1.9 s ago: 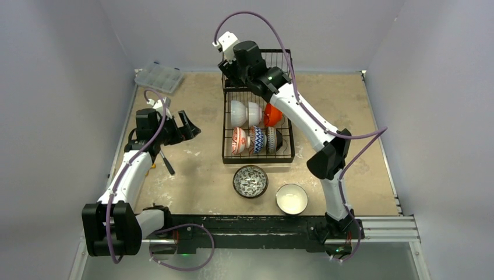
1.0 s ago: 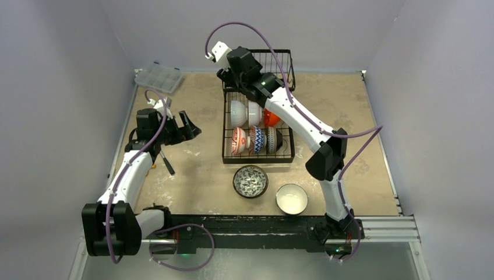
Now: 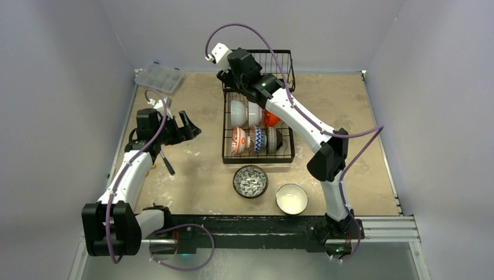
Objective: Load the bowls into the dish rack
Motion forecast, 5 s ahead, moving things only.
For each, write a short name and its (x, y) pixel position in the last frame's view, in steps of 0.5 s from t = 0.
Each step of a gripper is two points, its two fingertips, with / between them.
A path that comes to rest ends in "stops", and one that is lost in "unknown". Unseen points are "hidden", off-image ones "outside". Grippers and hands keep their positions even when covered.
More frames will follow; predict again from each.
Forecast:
robot's right gripper: (237, 79)/(249, 64) (236, 81)/(247, 67) (236, 82)/(247, 67) (232, 86)/(246, 69) (230, 88)/(245, 69) (232, 82)/(243, 68) (233, 79)/(245, 65) (238, 71)/(252, 58) (243, 72)/(257, 60) (240, 75)/(253, 62) (239, 79)/(250, 65)

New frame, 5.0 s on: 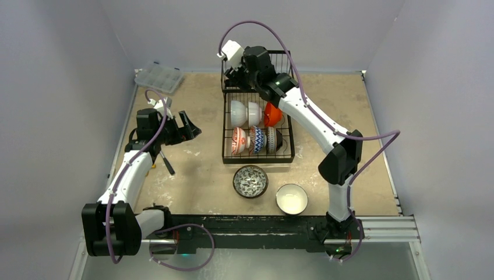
robot's right gripper: (239, 79)/(250, 65) (230, 87)/(246, 67) (226, 88)/(243, 71) (244, 73)/(264, 65) (237, 76)/(255, 71) (237, 78)/(252, 72) (239, 79)/(251, 74) (241, 75)/(248, 72) (233, 77)/(249, 68) (229, 73)/(249, 65) (231, 72)/(250, 65)

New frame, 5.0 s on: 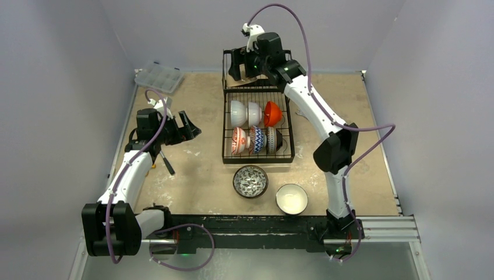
teal bowl with white interior: (292, 199) (292, 199) (292, 199) (292, 199) (292, 199) (292, 199) (292, 199) (291, 202) (285, 173) (255, 138) (244, 132)
robot's left gripper: (184, 135)/(200, 131) (184, 135)/(200, 131) (184, 135)/(200, 131) (189, 136)/(205, 134) (215, 158)/(229, 158) (257, 172)/(271, 180) (277, 185)/(289, 196) (283, 193)/(284, 194) (285, 172)/(287, 173) (247, 133)/(248, 133) (234, 127)/(236, 127)
robot's right gripper: (232, 72)/(251, 65) (238, 72)/(254, 66) (235, 76)/(252, 68) (237, 83)/(256, 73) (247, 94)/(265, 86) (281, 107)/(296, 105) (296, 117)/(313, 119) (298, 116)/(316, 117) (296, 108)/(313, 107) (268, 120)/(280, 117) (247, 131)/(255, 128)

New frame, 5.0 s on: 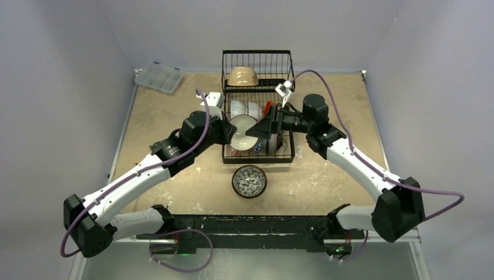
teal bowl with white interior: (243, 132) (241, 133) (240, 135) (239, 136) (250, 130) (261, 123) (265, 87) (269, 56) (284, 51) hidden hidden
robot's left gripper: (234, 127)/(236, 127) (232, 127)/(233, 127) (229, 125)/(230, 125) (220, 124)/(234, 127) (215, 124)/(238, 129) (205, 123)/(228, 123) (193, 127)/(214, 123) (189, 128)/(211, 128) (189, 134)/(210, 134) stops
robot's right gripper: (246, 132)/(253, 129) (240, 137)/(245, 135) (239, 136)/(243, 135) (239, 139)/(243, 138) (251, 133)/(257, 133) (261, 126)/(268, 126) (267, 91)/(274, 90) (266, 60)/(276, 60) (279, 54)/(294, 53) (274, 65)/(290, 60) (277, 67)/(294, 60)

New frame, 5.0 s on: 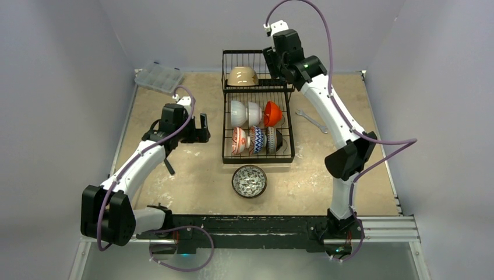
robot's right gripper: (277, 68)/(294, 61) (275, 70)/(292, 61) (274, 73)/(290, 64) (274, 75)/(289, 65) (274, 73)/(289, 63) (279, 74)/(294, 64) (278, 78)/(292, 67) (277, 78)/(291, 67) (271, 81)/(288, 66) (262, 82)/(281, 66) (259, 61)/(280, 50)

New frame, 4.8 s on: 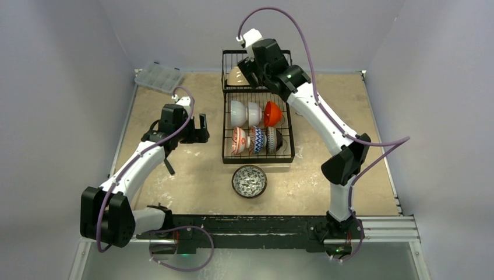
teal bowl with white interior: hidden hidden (268, 67) (268, 66) (269, 65) (275, 62) (279, 61) (282, 62) (277, 62) (270, 64) (269, 65)
robot's right gripper: (256, 75)/(277, 61) (270, 52)/(291, 46) (272, 62)/(283, 58) (280, 58)/(281, 57) (285, 56)/(285, 56) (287, 55)/(288, 54) (286, 54)/(286, 54) (292, 60)/(292, 60) (283, 56)/(283, 56) (277, 64)/(277, 64) (278, 70)/(278, 70)

